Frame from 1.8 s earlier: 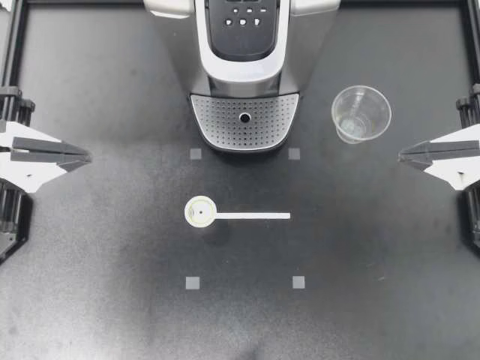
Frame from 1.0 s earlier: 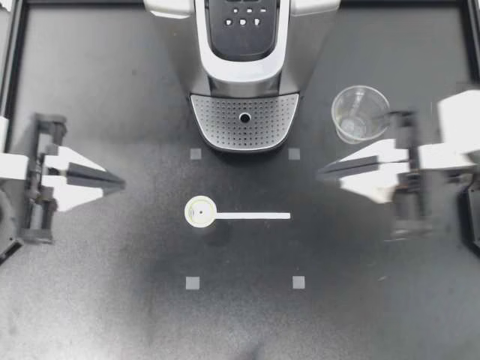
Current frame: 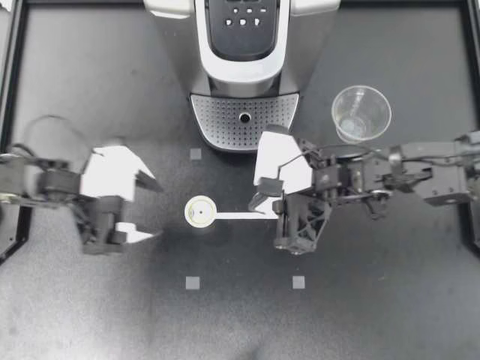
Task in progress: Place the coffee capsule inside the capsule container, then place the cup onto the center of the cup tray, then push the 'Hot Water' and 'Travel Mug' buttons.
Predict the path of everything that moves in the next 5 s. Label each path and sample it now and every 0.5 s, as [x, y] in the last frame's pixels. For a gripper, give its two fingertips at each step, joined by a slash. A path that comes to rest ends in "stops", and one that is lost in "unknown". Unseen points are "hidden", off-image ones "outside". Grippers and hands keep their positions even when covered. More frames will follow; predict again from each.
white coffee capsule: [200, 211] [200, 211] [200, 211] [200, 211] [200, 211] [200, 211] [200, 210] [198, 206] [198, 200] stops
robot's left gripper: [161, 185]/[159, 237] [183, 189]/[181, 240] [188, 192]/[186, 241] [194, 192]/[191, 242] [202, 187]/[199, 235] [207, 187]/[204, 235] [205, 193]/[203, 228] [204, 189]/[202, 226] [200, 178]/[198, 218] stops
robot's right gripper: [255, 207]/[255, 205] [243, 211]/[243, 209] [232, 214]/[232, 212] [229, 215]/[229, 213] [224, 215]/[224, 213] [222, 215]/[222, 213] [224, 215]/[224, 213] [249, 199]/[249, 197] [259, 114]/[259, 112] [262, 84]/[263, 82] [266, 34]/[267, 32]

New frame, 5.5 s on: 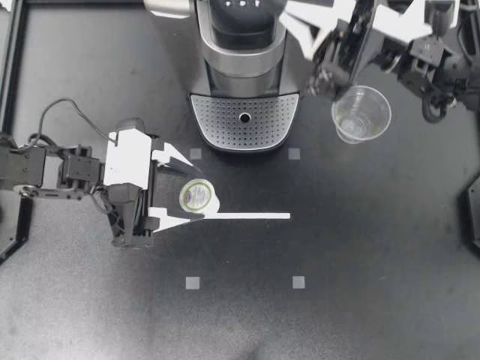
white coffee capsule: [199, 198] [206, 195] [207, 168] [213, 118] [227, 92] [235, 84] [239, 85] [239, 83] [239, 83] [239, 81] [241, 76]
coffee machine lid: [242, 27] [242, 15] [242, 11] stops
robot's left gripper: [201, 177]/[199, 217] [203, 175]/[201, 216] [215, 152]/[208, 200] [212, 77]/[204, 128] [234, 78]/[223, 121] [239, 66]/[231, 107] [242, 64]/[233, 104] [241, 57]/[234, 98] [241, 59]/[234, 101] [244, 59]/[236, 99] [244, 56]/[236, 98]

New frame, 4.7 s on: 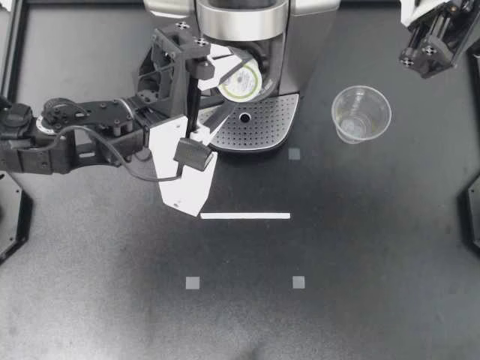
white coffee capsule: [240, 79] [241, 74] [242, 69] [243, 66] [243, 66] [243, 66] hidden hidden hidden hidden hidden
coffee machine lid: [242, 11] [242, 11] [242, 11] [242, 11] [242, 11] [242, 14] [242, 30] [242, 34] [242, 39] stops
robot's left gripper: [244, 57]/[236, 97] [246, 51]/[236, 103] [233, 45]/[229, 103] [160, 120]/[163, 185] [116, 179]/[113, 201] [114, 178]/[111, 199] [113, 177]/[110, 198] [113, 176]/[110, 197] [114, 176]/[111, 197] [121, 180]/[118, 201] [121, 183]/[118, 203]
robot's right gripper: outside outside outside outside outside outside outside [265, 18]/[266, 16] [286, 34]/[287, 32] [375, 77]/[376, 77] [400, 106]/[403, 106]

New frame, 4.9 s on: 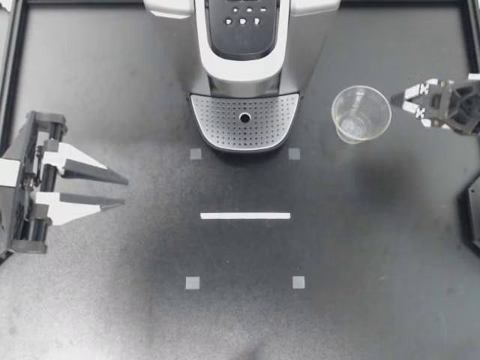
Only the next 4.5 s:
clear plastic cup: [361, 114] [361, 114] [360, 115] [359, 118] [330, 116] [285, 107] [258, 103] [251, 103] stops
robot's left gripper: [121, 183]/[118, 203] [120, 185]/[118, 205] [120, 187]/[117, 207] [120, 187]/[117, 207] [120, 187]/[116, 207] [119, 189]/[116, 209] [118, 191]/[115, 211] [113, 193]/[109, 213] [111, 193]/[108, 212] [112, 186]/[109, 206]
robot's right gripper: [400, 101]/[402, 101] [390, 116]/[411, 121] [384, 115]/[406, 121] [387, 117]/[394, 118] [368, 111]/[369, 112] [314, 102]/[316, 103] [287, 97]/[289, 98] [280, 98]/[285, 99] [273, 95]/[292, 101] [306, 97]/[323, 101]

